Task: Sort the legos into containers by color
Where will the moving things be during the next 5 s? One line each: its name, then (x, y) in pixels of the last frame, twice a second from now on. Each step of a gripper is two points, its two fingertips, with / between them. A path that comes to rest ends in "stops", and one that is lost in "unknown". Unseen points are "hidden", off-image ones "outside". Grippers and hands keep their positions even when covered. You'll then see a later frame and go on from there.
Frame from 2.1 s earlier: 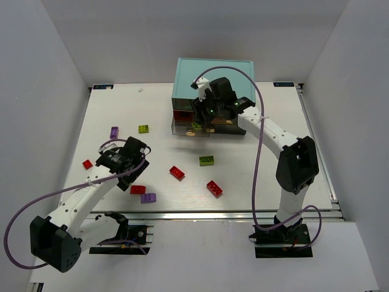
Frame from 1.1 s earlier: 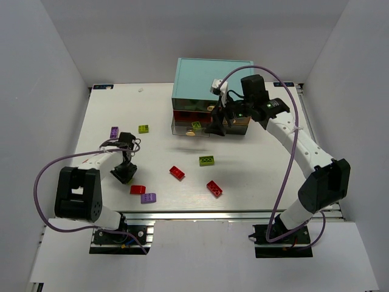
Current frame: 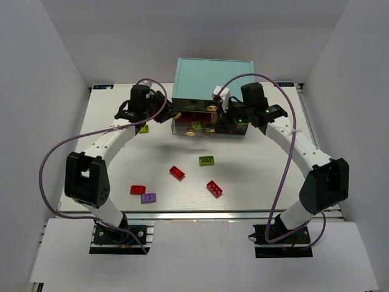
small lime green brick: (177, 115) (182, 119) (184, 124) stops
long lime green brick: (207, 161) (207, 161) (207, 161) (207, 161) (203, 156) (193, 136) (192, 124) (196, 128) stops
robot's left gripper: (175, 114)/(179, 110) (180, 113)/(188, 106) (162, 115)/(173, 106) (142, 145)/(155, 134) (135, 149)/(148, 137) (133, 151)/(147, 139) (134, 151)/(149, 139) (137, 144)/(150, 135) (135, 143)/(147, 134) (142, 135)/(148, 122) (143, 135)/(145, 129)
robot's right gripper: (214, 125)/(214, 125) (212, 134)/(215, 123) (215, 161)/(212, 144) (209, 167)/(206, 152) (208, 165)/(206, 158) (191, 130)/(191, 122) (194, 121)/(195, 114) (193, 119)/(195, 112) (204, 118)/(209, 108) (207, 122)/(213, 112) (211, 121)/(217, 112)

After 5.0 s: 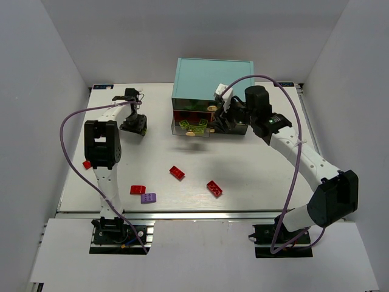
medium lime green brick: (143, 129) (151, 117) (167, 107) (186, 114) (199, 117) hidden hidden hidden hidden hidden hidden
small clear drawer with gold knob: (191, 124) (191, 124) (191, 124) (191, 124) (191, 124) (192, 123) (192, 116) stops
robot's left gripper: (143, 135)/(145, 129) (147, 129)/(151, 124) (169, 114)/(173, 111) (183, 118)/(189, 113) (183, 111)/(186, 108) (151, 123)/(161, 117) (147, 142)/(159, 134) (148, 146)/(161, 137) (149, 148)/(162, 139) (153, 152)/(166, 144) (152, 153)/(165, 145)
robot's right gripper: (211, 122)/(216, 112) (213, 122)/(219, 112) (213, 121)/(218, 112) (213, 122)/(219, 111) (209, 131)/(209, 129) (198, 135)/(198, 135) (202, 120)/(202, 120) (209, 132)/(215, 123) (226, 129)/(238, 127) (225, 120)/(237, 123) (229, 117)/(237, 119)

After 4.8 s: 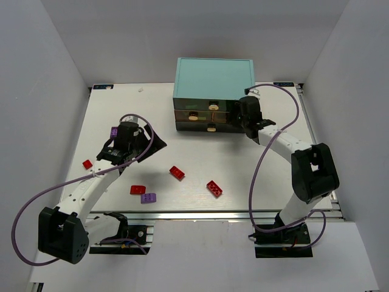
long purple brick: (114, 133) (114, 133) (114, 133) hidden (114, 133) (114, 133) (115, 133) (141, 127) (181, 116) hidden hidden
small clear drawer with gold knob: (232, 117) (233, 120) (233, 124) stops
robot's left gripper: (152, 152)/(166, 144) (152, 154)/(165, 146) (142, 151)/(158, 144) (134, 149)/(148, 142) (111, 142)/(125, 135) (104, 136)/(119, 132) (111, 134)/(119, 132) (132, 132)/(137, 130) (181, 110)/(186, 111) (224, 115)/(229, 119) (229, 113)/(233, 117)
robot's right gripper: (229, 117)/(237, 119) (229, 124)/(237, 126) (227, 135)/(241, 138) (217, 141)/(227, 139) (204, 161)/(208, 149) (205, 162)/(206, 145) (205, 157)/(205, 139) (208, 141)/(210, 135) (225, 102)/(225, 102) (247, 88)/(247, 88) (242, 99)/(242, 99)

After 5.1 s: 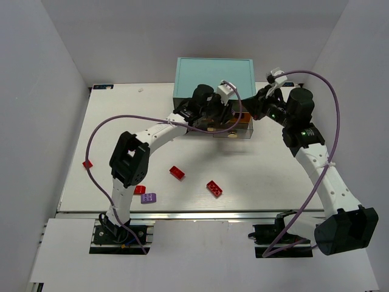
rounded light purple brick: (148, 198) (148, 198) (148, 198) (148, 198) (148, 198) (153, 197) (174, 172) (209, 120) (233, 115) (239, 128) hidden
robot's left gripper: (228, 112)/(233, 116) (228, 106)/(233, 109) (157, 108)/(170, 107) (116, 136)/(131, 127) (113, 143)/(128, 133) (111, 147)/(126, 139) (119, 157)/(127, 152) (145, 166)/(154, 161) (154, 163)/(164, 157) (157, 162)/(167, 156) (158, 162)/(169, 157)
robot's right gripper: (242, 100)/(242, 100) (231, 114)/(238, 103) (210, 145)/(209, 138) (182, 198)/(177, 183) (161, 204)/(158, 189) (149, 202)/(148, 196) (172, 175)/(172, 168) (220, 121)/(223, 114) (232, 118)/(236, 110) (230, 115)/(230, 115) (234, 152)/(234, 152)

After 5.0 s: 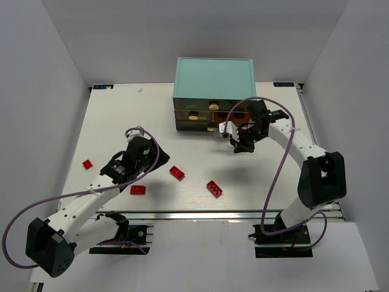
small clear drawer with gold knob: (233, 125) (232, 118) (232, 117) stops
robot's left gripper: (158, 162)/(169, 156) (165, 158)/(176, 152) (193, 143)/(199, 138) (207, 130)/(212, 125) (208, 125)/(212, 120) (209, 128)/(212, 123) (209, 125)/(210, 123) (199, 139)/(201, 137) (199, 138)/(204, 129) (207, 132)/(210, 124) (210, 128)/(212, 124)
robot's right gripper: (234, 152)/(234, 152) (233, 129)/(233, 129) (233, 124)/(233, 124) (231, 126)/(236, 117) (233, 129)/(239, 120) (236, 129)/(242, 121) (237, 129)/(243, 121) (237, 131)/(243, 123) (234, 149)/(239, 136) (235, 152)/(240, 138) (235, 152)/(240, 139)

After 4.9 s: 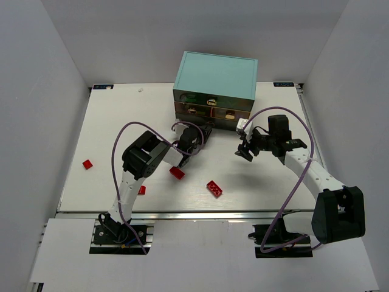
wide clear drawer with gold knob: (210, 123) (210, 123) (210, 123) (208, 129) (206, 133) stops
robot's left gripper: (210, 128)/(212, 124) (208, 126)/(210, 119) (210, 125)/(211, 121) (209, 131)/(210, 128) (204, 144)/(205, 137) (198, 141)/(201, 131) (161, 148)/(168, 135) (138, 166)/(153, 153) (132, 177)/(147, 165) (132, 193)/(143, 180) (135, 193)/(147, 180)
robot's right gripper: (235, 152)/(240, 139) (235, 152)/(240, 138) (236, 152)/(241, 138) (236, 152)/(241, 138) (235, 156)/(240, 142) (227, 172)/(228, 155) (209, 181)/(212, 168) (211, 190)/(220, 177) (207, 190)/(215, 180) (210, 175)/(213, 169) (201, 118)/(204, 111)

